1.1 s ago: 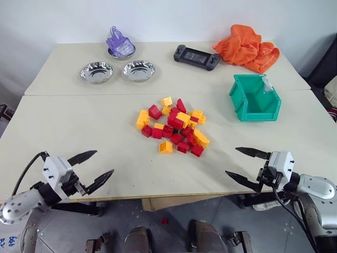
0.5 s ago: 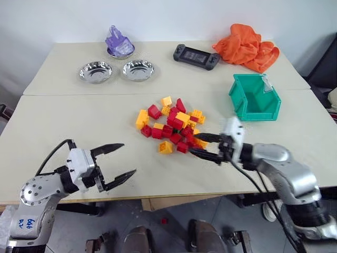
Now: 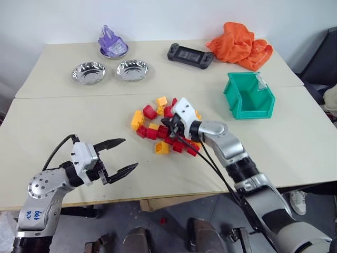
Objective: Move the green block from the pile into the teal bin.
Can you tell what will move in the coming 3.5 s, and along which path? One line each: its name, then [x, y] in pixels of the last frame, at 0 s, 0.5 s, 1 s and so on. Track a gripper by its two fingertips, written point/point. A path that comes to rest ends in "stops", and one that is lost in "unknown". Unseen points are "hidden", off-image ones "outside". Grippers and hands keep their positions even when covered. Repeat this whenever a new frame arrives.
green block: hidden [170, 126] [171, 126] [173, 126] [173, 126] [199, 108] [232, 87] [264, 75]
purple plastic bag: [112, 43] [106, 44] [108, 44] [110, 43] [108, 43] [100, 45] [94, 48] [84, 52]
red sloped block: [176, 104] [178, 93] [182, 93] [184, 93] [185, 93] [184, 92] stops
red block: [168, 111] [172, 98] [174, 98] stops
long yellow block: [196, 139] [195, 137] [200, 136] [203, 135] [204, 135] [203, 135] stops
yellow block: [162, 148] [157, 150] stops
red block: [170, 139] [166, 141] [165, 144] stops
left gripper: [126, 139]/[138, 163] [124, 133]/[137, 155] [121, 134]/[135, 154] [121, 135]/[134, 155] [127, 135]/[138, 156] [131, 128]/[144, 147] [137, 119]/[152, 138] [144, 111]/[160, 130]
right gripper: [161, 120]/[162, 122] [173, 112]/[174, 115] [199, 126]/[196, 133] [224, 131]/[214, 144] [182, 116]/[170, 131] [203, 101]/[192, 113] [235, 81]/[222, 90] [267, 71]/[253, 78]

